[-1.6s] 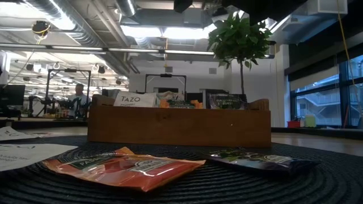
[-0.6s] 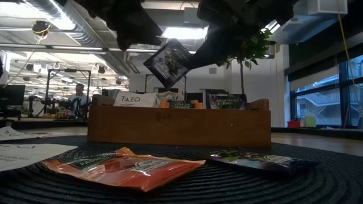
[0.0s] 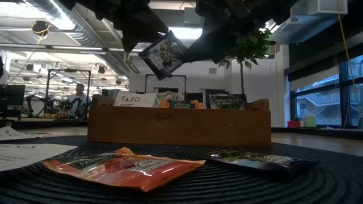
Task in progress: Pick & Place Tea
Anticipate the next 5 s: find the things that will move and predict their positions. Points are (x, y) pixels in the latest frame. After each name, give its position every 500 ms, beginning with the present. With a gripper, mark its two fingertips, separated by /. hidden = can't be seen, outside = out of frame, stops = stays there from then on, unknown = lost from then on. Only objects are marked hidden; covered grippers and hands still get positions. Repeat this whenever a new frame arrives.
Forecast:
dark purple tea packet: (164, 55) (162, 50) (160, 46) (159, 47) (159, 50) (160, 51) (155, 47) (173, 34) (195, 29) (228, 52) (237, 59)
robot's left gripper: (166, 40)/(167, 31) (166, 36)/(165, 28) (167, 34)/(166, 26) (172, 42)/(172, 36) (178, 40)/(177, 36) (176, 38)/(176, 38) (167, 36)/(167, 35) (172, 20)/(172, 19) (196, 12)/(196, 12) (232, 37)/(232, 37) (234, 42)/(234, 42)
robot's right gripper: (180, 60)/(180, 60) (178, 56)/(178, 57) (175, 50)/(175, 51) (175, 51)/(175, 51) (177, 54)/(177, 54) (179, 57)/(179, 57) (193, 57)/(192, 58) (214, 47)/(213, 49) (249, 20)/(248, 22) (252, 21)/(250, 23) (255, 22)/(251, 29)

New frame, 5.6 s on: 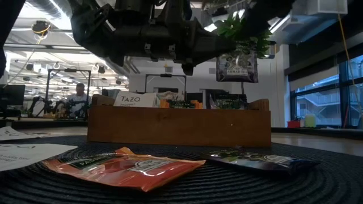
dark purple tea packet: (237, 61) (236, 61) (236, 61) (233, 62) (231, 63) (231, 88) (230, 98) (229, 116) stops
robot's left gripper: (234, 45)/(234, 45) (234, 45)/(234, 45) (234, 46)/(234, 45) (233, 51)/(233, 49) (204, 46)/(204, 41) (199, 47)/(199, 42) (199, 47)/(199, 42) (199, 48)/(198, 43) stops
robot's right gripper: (240, 31)/(234, 41) (241, 44)/(237, 49) (241, 55)/(241, 56) (240, 56)/(240, 56) (237, 56)/(237, 56) (235, 82)/(235, 82) (234, 91)/(234, 91) (242, 83)/(238, 85) (248, 74)/(248, 76) (234, 97)/(239, 100) (234, 123)/(240, 124)

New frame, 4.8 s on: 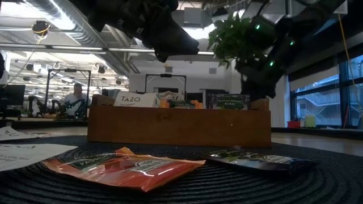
orange tea packet: hidden hidden hidden hidden (228, 75) (224, 57) (215, 61) (210, 57) (208, 60) (207, 60) (212, 48)
robot's left gripper: (197, 51)/(197, 45) (197, 51)/(197, 45) (197, 51)/(197, 45) (197, 53)/(198, 48) (198, 53)/(201, 47) (199, 51)/(205, 38) (196, 58)/(203, 43) (194, 61)/(200, 48) (197, 55)/(197, 54) (195, 57)/(195, 56) (206, 25)/(206, 25)
robot's right gripper: (234, 110)/(240, 112) (235, 137)/(240, 136) (239, 139)/(240, 139) (234, 113)/(234, 113) (226, 69)/(226, 69) (223, 56)/(223, 56) (212, 51)/(212, 51) (209, 45)/(209, 45) (210, 46)/(210, 46) (237, 48)/(233, 43) (221, 22)/(219, 25)

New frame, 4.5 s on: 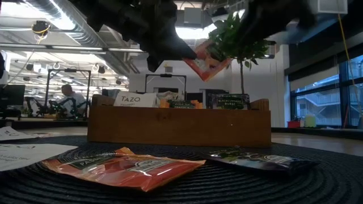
orange tea packet: (207, 60) (212, 48) (217, 36) (220, 28) (221, 27) (202, 57) (188, 82) (186, 102) (181, 119) stops
robot's left gripper: (195, 57)/(195, 56) (206, 25)/(206, 25) (204, 31)/(204, 31) (205, 29)/(205, 28) (199, 35)/(200, 32) (154, 34)/(153, 29) (152, 35)/(151, 30) (152, 35)/(151, 30) (152, 36)/(151, 30) (158, 29)/(157, 24) (158, 73)/(160, 70)
robot's right gripper: (237, 48)/(233, 43) (221, 22)/(219, 25) (225, 7)/(221, 12) (228, 14)/(226, 16) (226, 14)/(226, 15) (204, 31)/(204, 31) (196, 76)/(196, 76) (196, 77)/(196, 78) (212, 79)/(209, 80) (247, 55)/(244, 60) (246, 52)/(242, 56)

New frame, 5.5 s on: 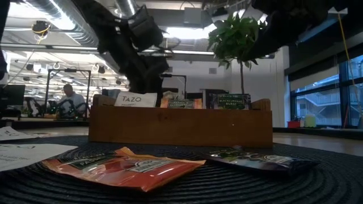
white and orange Tazo tea packet: hidden hidden hidden hidden hidden hidden hidden (150, 72) (134, 86) (135, 96) (134, 106)
robot's left gripper: (163, 110)/(166, 109) (165, 118)/(168, 117) (160, 119)/(167, 119) (158, 131)/(164, 130) (158, 135)/(161, 135) (160, 125)/(160, 125) (174, 73)/(174, 73) (150, 59)/(150, 59) (132, 69)/(132, 69) (135, 83)/(135, 83) (136, 78)/(137, 79)
robot's right gripper: (245, 57)/(240, 60) (240, 61)/(237, 64) (239, 62)/(237, 65) (239, 62)/(237, 64) (239, 62)/(237, 64) (239, 62)/(237, 64) (233, 54)/(231, 57) stops

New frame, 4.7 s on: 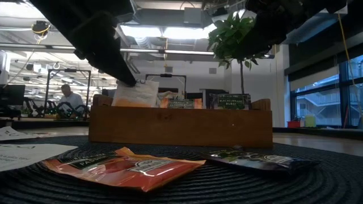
white and orange Tazo tea packet: (135, 99) (134, 110) (133, 112) stops
orange tea packet: (39, 134) (39, 134) (39, 134) (39, 134) (39, 134) (39, 134) (39, 134) (39, 134) (39, 134) (39, 134) (63, 117)
robot's left gripper: (134, 83)/(135, 83) (141, 70)/(142, 69) (138, 93)/(138, 92) (139, 100)/(138, 100) (143, 65)/(142, 61) (67, 101)/(68, 102) (44, 117)/(45, 117) (41, 126)/(43, 125) (38, 136)/(38, 137) (39, 140)/(39, 141) (58, 112)/(58, 112)

